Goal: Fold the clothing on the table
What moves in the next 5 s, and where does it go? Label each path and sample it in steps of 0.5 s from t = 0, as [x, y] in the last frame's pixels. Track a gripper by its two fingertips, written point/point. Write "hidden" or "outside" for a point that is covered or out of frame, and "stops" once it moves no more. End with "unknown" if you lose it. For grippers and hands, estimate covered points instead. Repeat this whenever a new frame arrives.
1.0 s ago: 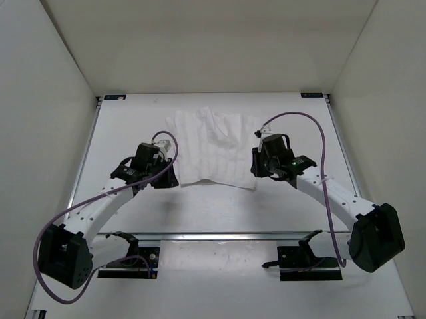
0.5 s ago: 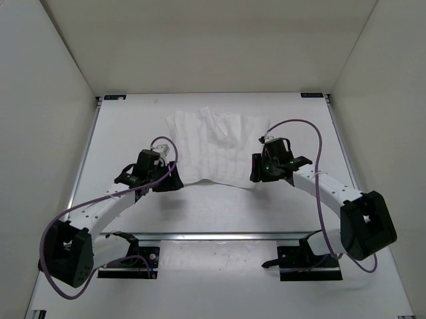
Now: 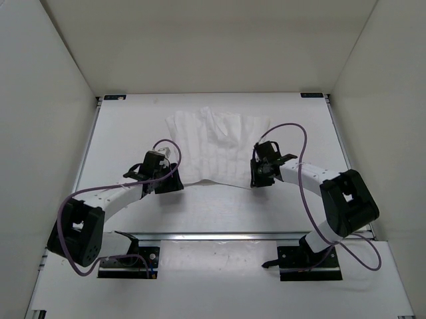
white pleated skirt: [216, 148] [216, 148] [220, 146] [214, 136] [208, 125] [203, 118] [206, 144] [206, 144] [206, 144] [212, 154] [215, 162]
robot's left gripper: [171, 189]/[184, 187] [171, 183]/[186, 180] [183, 170]/[183, 170] [162, 110]/[162, 110] [167, 95]/[167, 95] [168, 160]/[178, 158] [164, 195]/[179, 192] [169, 185]/[183, 180] [180, 179]/[180, 179] [175, 183]/[175, 183] [177, 207]/[177, 207]
robot's right gripper: [252, 185]/[255, 185] [252, 185]/[252, 185] [253, 181]/[253, 181] [263, 127]/[263, 127] [235, 104]/[236, 104] [248, 158]/[252, 158] [251, 183]/[260, 183] [246, 180]/[255, 180] [247, 176]/[247, 176] [254, 182]/[254, 182] [266, 219]/[266, 219]

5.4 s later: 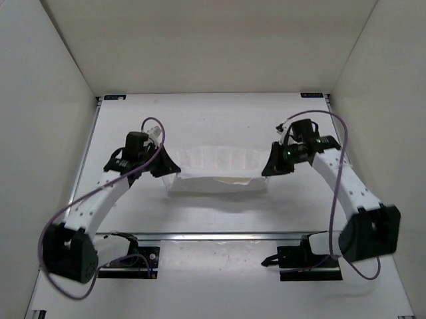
white pleated skirt: [217, 170] [222, 160] [222, 160] [222, 160] [223, 157] [221, 153] [214, 159] [210, 159] stops
robot's left gripper: [179, 169]/[179, 169] [168, 144]/[177, 138] [169, 182]/[180, 177] [175, 182]/[184, 178] [188, 179]/[188, 179] [199, 176]/[199, 176] [197, 176]/[197, 176] [197, 176]/[197, 176] [197, 177]/[197, 177] [192, 177]/[200, 173] [180, 174]/[190, 167]
robot's right gripper: [264, 174]/[264, 174] [260, 135]/[269, 137] [267, 168]/[276, 173] [260, 169]/[268, 174] [271, 169]/[271, 169] [238, 140]/[239, 140] [204, 167]/[204, 167] [199, 175]/[199, 175] [198, 159]/[199, 159] [194, 172]/[199, 170] [207, 145]/[207, 145]

